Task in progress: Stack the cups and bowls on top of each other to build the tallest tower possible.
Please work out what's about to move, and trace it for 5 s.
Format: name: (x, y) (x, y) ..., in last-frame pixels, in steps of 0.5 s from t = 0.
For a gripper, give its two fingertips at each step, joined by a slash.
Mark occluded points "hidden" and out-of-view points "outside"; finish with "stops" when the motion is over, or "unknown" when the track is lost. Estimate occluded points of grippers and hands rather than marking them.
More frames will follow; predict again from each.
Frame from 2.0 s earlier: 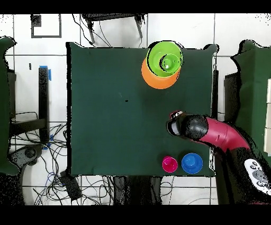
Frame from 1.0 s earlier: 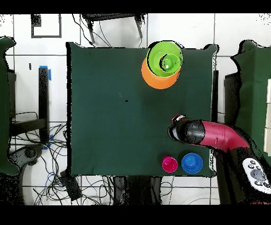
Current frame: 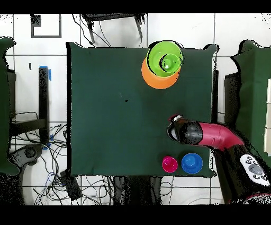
yellow-green cup: hidden hidden hidden hidden hidden (185, 122) (186, 109) (186, 92) (185, 73) (179, 59) (175, 56)
gripper: (176, 119)/(180, 126) (180, 122)/(183, 127) (183, 124)/(183, 124) (181, 121)/(181, 121) (180, 121)/(180, 121) (182, 117)/(182, 117) (186, 102)/(186, 102) (187, 85)/(187, 85) (184, 63)/(184, 63) (179, 48)/(179, 48) (172, 43)/(172, 43)

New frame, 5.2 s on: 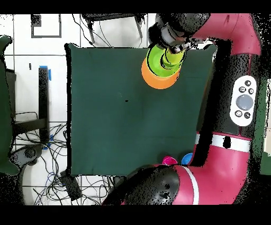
gripper: (171, 44)/(171, 44) (172, 45)/(172, 45) (167, 43)/(170, 48) (162, 41)/(168, 50) (162, 41)/(167, 50) (162, 48)/(168, 57) (167, 60)/(173, 70) (172, 70)/(177, 80) (170, 87)/(175, 95) (170, 99)/(175, 107) (181, 109)/(186, 117)

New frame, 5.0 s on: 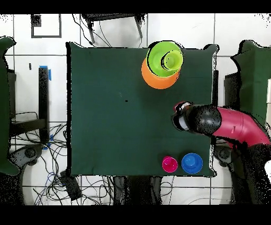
gripper: (181, 109)/(186, 117) (188, 117)/(192, 125) (182, 122)/(186, 129) (180, 125)/(184, 132) (184, 127)/(188, 134) (187, 130)/(191, 138) (185, 134)/(189, 141) (182, 138)/(186, 145) (181, 141)/(185, 148) (182, 143)/(185, 147) (184, 145)/(184, 145)

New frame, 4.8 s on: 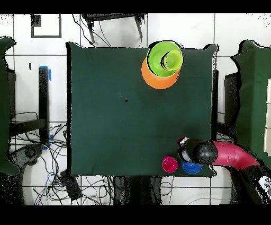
gripper: (184, 145)/(184, 145) (185, 145)/(185, 145) (190, 143)/(190, 143) (189, 140)/(194, 147) (188, 145)/(193, 152) (185, 148)/(189, 155) (180, 149)/(185, 156) (176, 150)/(181, 157) (174, 150)/(179, 156) (177, 149)/(181, 156) (185, 146)/(190, 153)

